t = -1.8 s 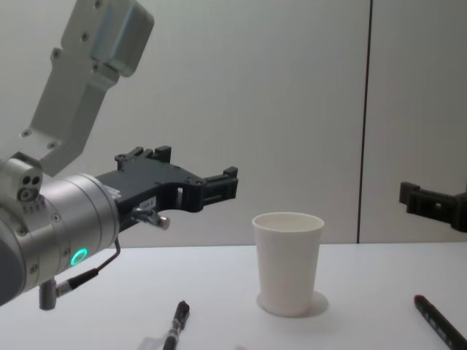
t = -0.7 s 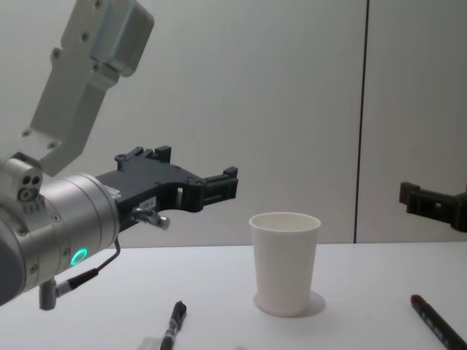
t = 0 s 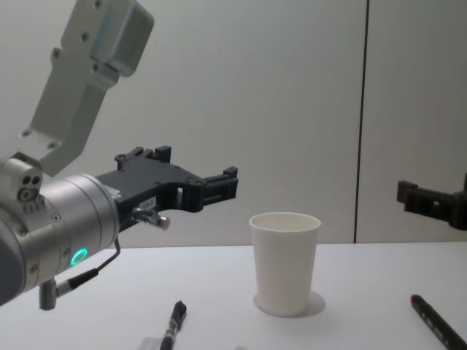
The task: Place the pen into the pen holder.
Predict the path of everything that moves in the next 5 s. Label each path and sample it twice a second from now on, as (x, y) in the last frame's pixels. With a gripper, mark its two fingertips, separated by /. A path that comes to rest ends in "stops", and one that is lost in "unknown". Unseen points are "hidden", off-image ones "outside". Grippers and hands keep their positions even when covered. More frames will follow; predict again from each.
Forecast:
right gripper: (402, 192)/(466, 180) (402, 186)/(466, 181) (414, 200)/(466, 194) (421, 225)/(466, 212) (413, 246)/(466, 239) (405, 264)/(464, 261) (399, 276)/(457, 271) (397, 285)/(455, 281) (395, 294)/(453, 291) (399, 300)/(444, 296) (406, 302)/(430, 298)

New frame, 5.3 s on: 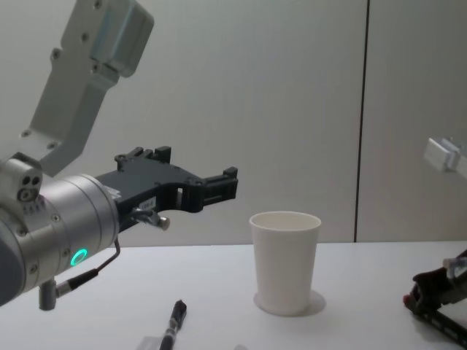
black marker with red ends: (447, 327) (441, 303) (436, 279) (428, 249) (418, 209) (405, 171) (383, 140) (357, 129) (332, 132) (308, 140) (288, 176)
right gripper: (410, 303)/(421, 300) (404, 276)/(415, 272) (397, 249)/(409, 245) (391, 217)/(403, 212) (384, 176)/(397, 172) (377, 137)/(391, 131) (361, 105)/(377, 99) (339, 94)/(355, 87) (316, 97)/(331, 90) (293, 105)/(308, 98) (277, 115)/(294, 110)

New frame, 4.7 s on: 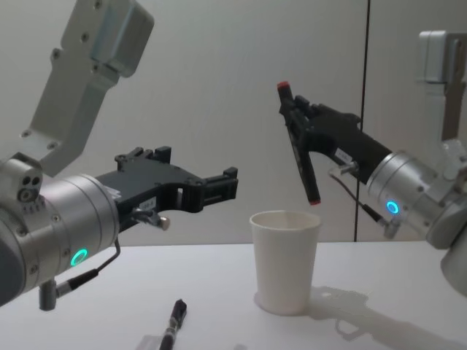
black marker with red ends: (299, 144) (281, 198) (273, 242) stops
left gripper: (165, 155)/(232, 180) (165, 155)/(232, 180) (165, 155)/(232, 180) (165, 155)/(232, 180) (165, 155)/(232, 180) (165, 155)/(232, 180) (165, 155)/(232, 180) (165, 155)/(232, 180) (165, 155)/(232, 180) (160, 164)/(227, 189) (149, 185)/(215, 211)
right gripper: (285, 109)/(300, 102) (271, 120)/(290, 115) (263, 125)/(301, 119) (277, 120)/(323, 112) (316, 112)/(363, 106) (358, 122)/(409, 119) (400, 151)/(450, 149) (438, 184)/(466, 181) (460, 205)/(466, 202) (466, 213)/(466, 209) (466, 215)/(466, 211)

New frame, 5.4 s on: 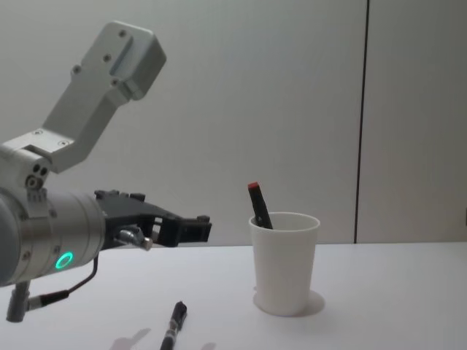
left gripper: (139, 203)/(206, 228) (133, 230)/(202, 253) (132, 262)/(203, 284) (131, 279)/(201, 300) (130, 292)/(201, 313) (130, 303)/(202, 325) (133, 307)/(203, 330) (131, 306)/(203, 329) (138, 311)/(195, 330) (153, 321)/(184, 332) (164, 329)/(175, 334)

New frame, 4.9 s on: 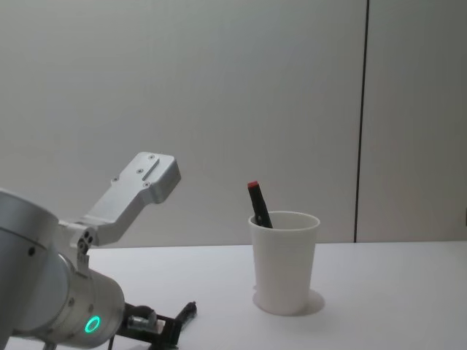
black ballpoint pen: (169, 334) (166, 326) (162, 295) (167, 247) (179, 199) (192, 152) (234, 146) (275, 144) (314, 145) (351, 151) (377, 155)
left gripper: (164, 329)/(175, 334) (163, 321)/(174, 326) (160, 290)/(171, 295) (162, 244)/(173, 249) (171, 197)/(183, 202) (180, 150)/(193, 155) (219, 145)/(234, 150) (259, 143)/(274, 148) (297, 144)/(313, 149) (333, 150)/(350, 155) (359, 153)/(376, 160)

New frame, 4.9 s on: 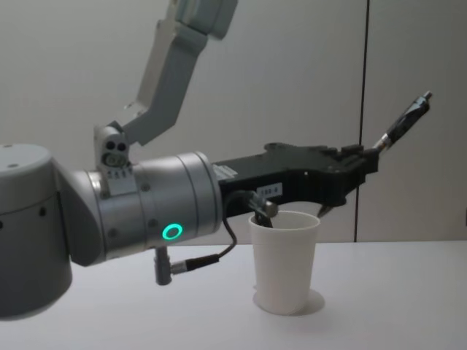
black ballpoint pen: (374, 155) (387, 156) (391, 157) stops
left gripper: (356, 153)/(374, 159) (369, 155)/(386, 161) (373, 155)/(390, 162) stops
right gripper: (466, 217)/(466, 213) (466, 216)/(466, 212) (466, 209)/(466, 207) (466, 199)/(466, 201) outside outside (452, 120)/(466, 153) (427, 106)/(464, 147) (404, 95)/(446, 140) (397, 99)/(436, 144) (402, 109)/(425, 141)

